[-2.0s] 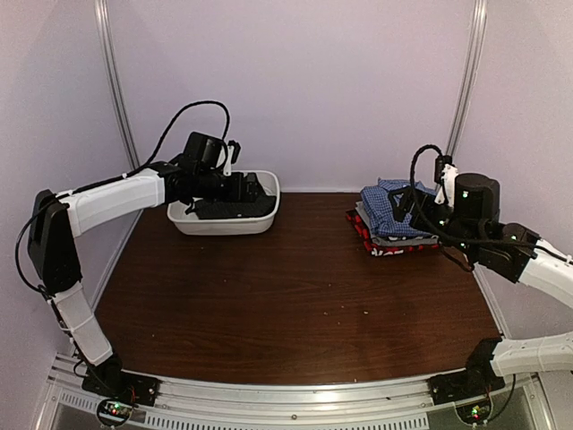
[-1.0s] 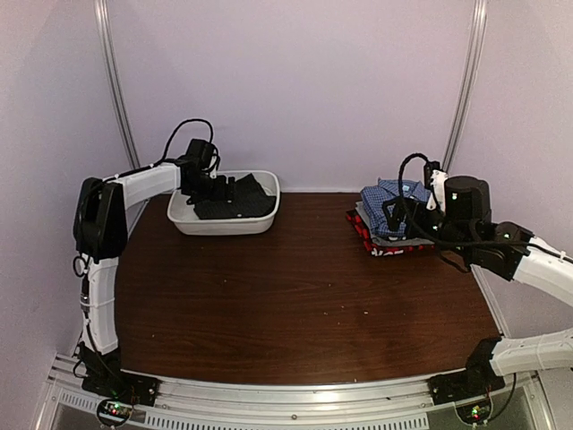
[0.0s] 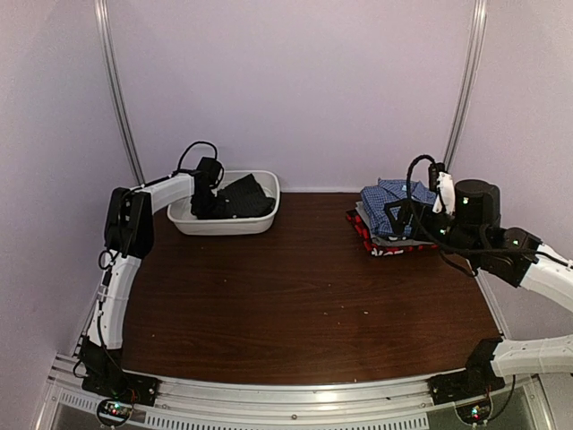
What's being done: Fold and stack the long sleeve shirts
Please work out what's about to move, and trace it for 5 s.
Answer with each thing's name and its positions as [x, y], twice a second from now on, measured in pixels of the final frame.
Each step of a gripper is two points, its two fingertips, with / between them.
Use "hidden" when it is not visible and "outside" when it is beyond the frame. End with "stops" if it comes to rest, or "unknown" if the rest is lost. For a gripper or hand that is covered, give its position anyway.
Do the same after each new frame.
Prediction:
dark pinstriped long sleeve shirt: [235, 200] [235, 200] [235, 200] [234, 199] [230, 188] [238, 180] [285, 236] [280, 291] [269, 305] stops
left gripper: [216, 208]/[207, 216] [216, 193]/[203, 199] [219, 201]/[207, 207] [218, 202]/[212, 206] [222, 176]/[221, 179] [239, 141]/[239, 145] [269, 175]/[269, 178] [271, 250]/[270, 254] [254, 290]/[251, 294] [291, 258]/[283, 266] [331, 296]/[322, 306]
right gripper: [385, 206]/[395, 232] [382, 208]/[392, 234] [381, 210]/[391, 236] [384, 210]/[394, 236] [383, 213]/[394, 238] [379, 215]/[390, 240] [373, 216]/[385, 242] [367, 222]/[379, 247] [373, 233]/[381, 257] [396, 217]/[403, 245] [397, 220]/[405, 248]

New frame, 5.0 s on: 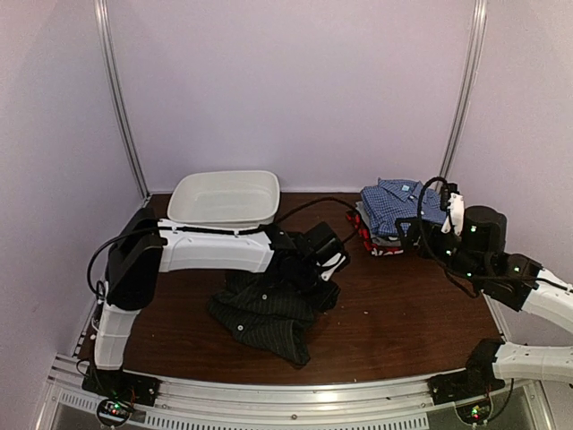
dark pinstriped long sleeve shirt: [271, 306] [272, 308] [272, 308] [286, 298] [302, 272] [288, 303] [289, 300] [293, 292] [294, 274] [293, 269] [293, 213]
left gripper: [332, 297]/[323, 307] [329, 290]/[323, 297] [325, 286]/[322, 290] [341, 251]/[339, 254] [281, 191]/[280, 194] [254, 255]/[252, 259] [265, 237]/[263, 241] [290, 204]/[289, 208] [295, 173]/[294, 177] [292, 166]/[291, 169] [254, 121]/[253, 124]
right gripper: [397, 220]/[405, 248] [397, 220]/[405, 248] [395, 221]/[403, 249] [393, 219]/[401, 247] [390, 219]/[399, 247] [359, 242]/[368, 264] [315, 268]/[323, 287] [305, 270]/[310, 292] [306, 268]/[309, 290] [308, 272]/[309, 280] [346, 192]/[346, 196]

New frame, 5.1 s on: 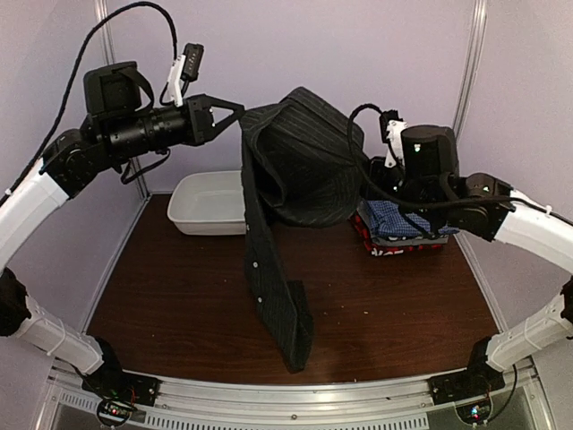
dark pinstriped long sleeve shirt: [294, 198] [309, 176] [292, 240] [290, 294] stops
left gripper: [244, 108]/[243, 112] [207, 79]/[206, 84] [211, 150]/[210, 154] [229, 220]/[224, 226] [247, 215]/[239, 221] [259, 229]/[250, 237] [258, 288]/[245, 297] [266, 334]/[251, 345] [269, 335]/[254, 347] [271, 337]/[259, 347] [273, 342]/[267, 349]
right gripper: [357, 168]/[357, 173] [392, 67]/[392, 72] [341, 135]/[342, 139] [317, 210]/[322, 219] [317, 226]/[326, 240] [313, 263]/[322, 280] [309, 314]/[318, 331] [305, 337]/[314, 352] [310, 334]/[317, 344] [321, 329]/[324, 335] [325, 328]/[328, 333]

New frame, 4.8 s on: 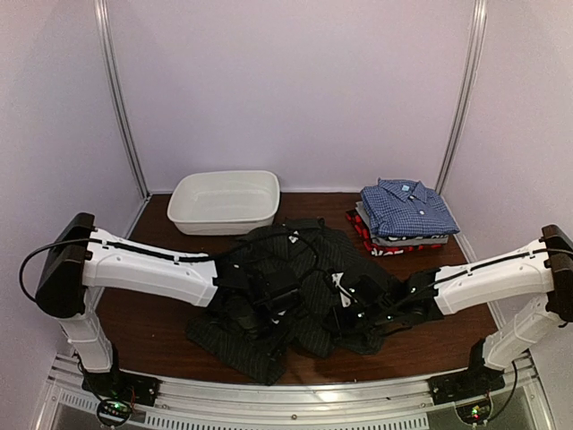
left gripper: [278, 348]/[270, 357] [266, 336]/[262, 339] [176, 250]/[174, 252] [151, 255]/[149, 258] [125, 248]/[123, 251] [111, 228]/[103, 234] [133, 229]/[117, 241] [206, 276]/[192, 287] [261, 321]/[249, 331] [288, 361]/[277, 370] [286, 370]/[277, 377]
right gripper: [323, 328]/[326, 332] [328, 329]/[330, 333] [349, 327]/[352, 331] [359, 316]/[361, 320] [367, 308]/[369, 312] [368, 300]/[372, 307] [359, 290]/[366, 303] [341, 290]/[348, 304] [334, 290]/[341, 305] [344, 289]/[350, 305] [343, 291]/[350, 307]

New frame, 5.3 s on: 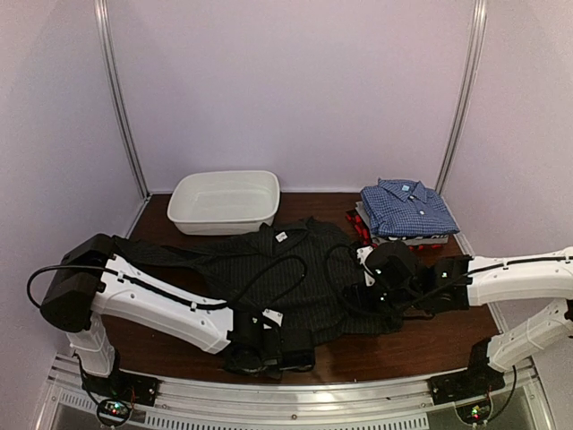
dark pinstriped long sleeve shirt: [285, 289] [285, 289] [285, 289] [285, 290] [283, 291] [276, 300] [272, 305] [271, 305] [271, 305] [270, 308] [271, 313]
left gripper: [283, 372]/[275, 378] [269, 358]/[257, 365] [279, 344]/[268, 351] [272, 343]/[267, 348] [244, 348]/[241, 351] [187, 351]/[184, 355] [187, 334]/[178, 342] [242, 308]/[230, 317] [267, 304]/[259, 311] [272, 304]/[264, 312] [273, 308]/[265, 315]
right gripper: [342, 292]/[349, 308] [326, 314]/[335, 330] [307, 329]/[316, 344] [307, 335]/[313, 346] [300, 338]/[304, 344] [298, 333]/[302, 341] [321, 336]/[329, 348] [344, 366]/[364, 381] [344, 373]/[353, 381] [339, 360]/[342, 364] [345, 364]/[348, 367]

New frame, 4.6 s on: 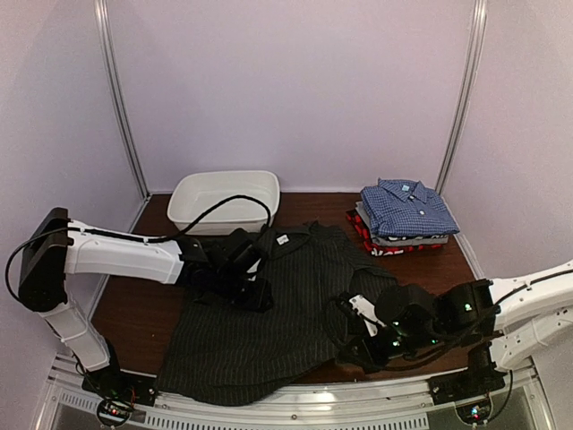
left gripper: [272, 305]/[264, 312] [274, 309]/[266, 316] [274, 311]/[266, 318] [274, 313]/[266, 319] [266, 317]/[258, 324] [270, 305]/[262, 312] [272, 304]/[263, 311] [273, 302]/[265, 309] stops
right gripper: [338, 357]/[340, 360] [347, 366]/[351, 369] [344, 369]/[349, 375] [336, 368]/[343, 377] [329, 341]/[339, 353] [327, 308]/[337, 321] [381, 289]/[390, 305] [392, 310]/[400, 323] [390, 322]/[396, 329] [396, 299]/[399, 303] [384, 274]/[386, 278]

